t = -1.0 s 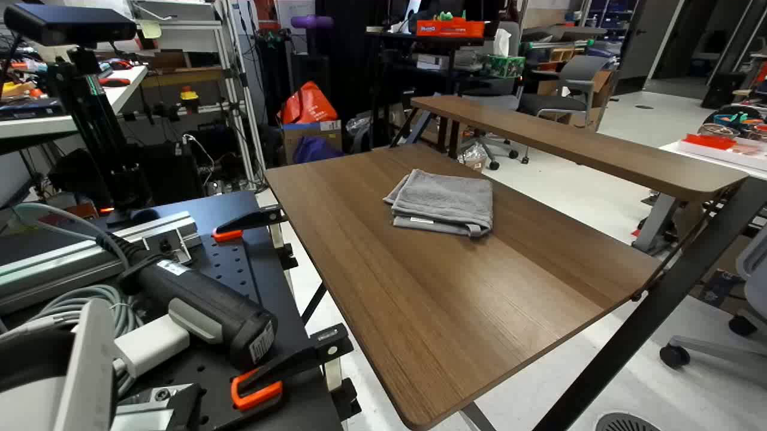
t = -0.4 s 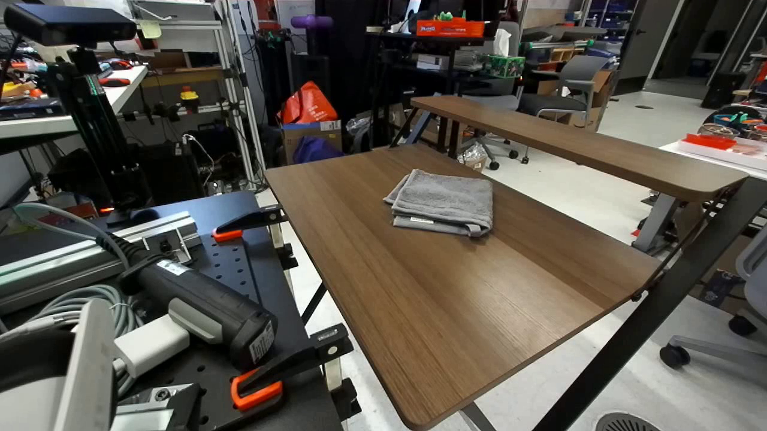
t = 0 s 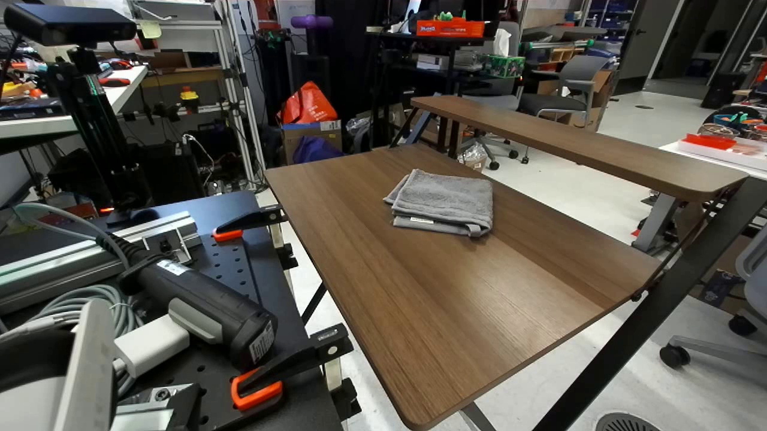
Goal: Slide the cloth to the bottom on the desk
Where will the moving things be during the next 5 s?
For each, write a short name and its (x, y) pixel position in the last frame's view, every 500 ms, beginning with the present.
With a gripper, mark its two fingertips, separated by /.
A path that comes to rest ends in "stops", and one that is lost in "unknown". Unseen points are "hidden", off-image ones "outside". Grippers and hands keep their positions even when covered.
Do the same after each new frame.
gripper: outside outside outside outside outside outside outside outside (303, 4)/(296, 11) (395, 117)/(377, 102) (441, 182)/(426, 160)

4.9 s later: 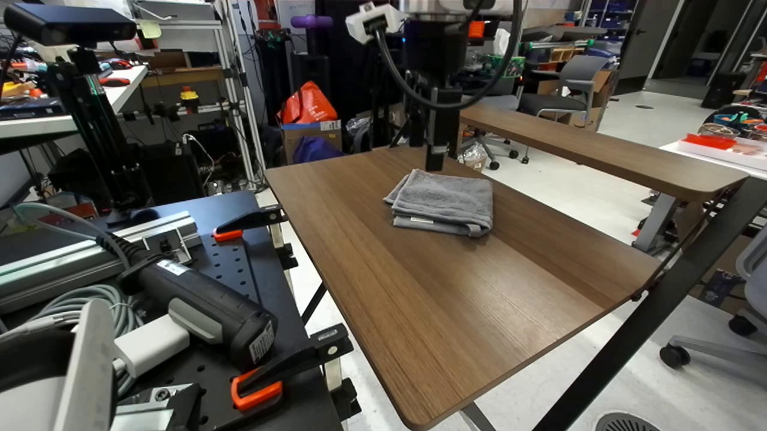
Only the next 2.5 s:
folded gray cloth: (442, 202) (442, 202) (440, 202) (413, 195) (366, 193) (328, 192)
gripper: (433, 169)/(417, 148) (450, 201)/(438, 180) (444, 212)/(432, 192) (419, 206)/(407, 188) (368, 210)/(354, 193) (329, 213)/(315, 197)

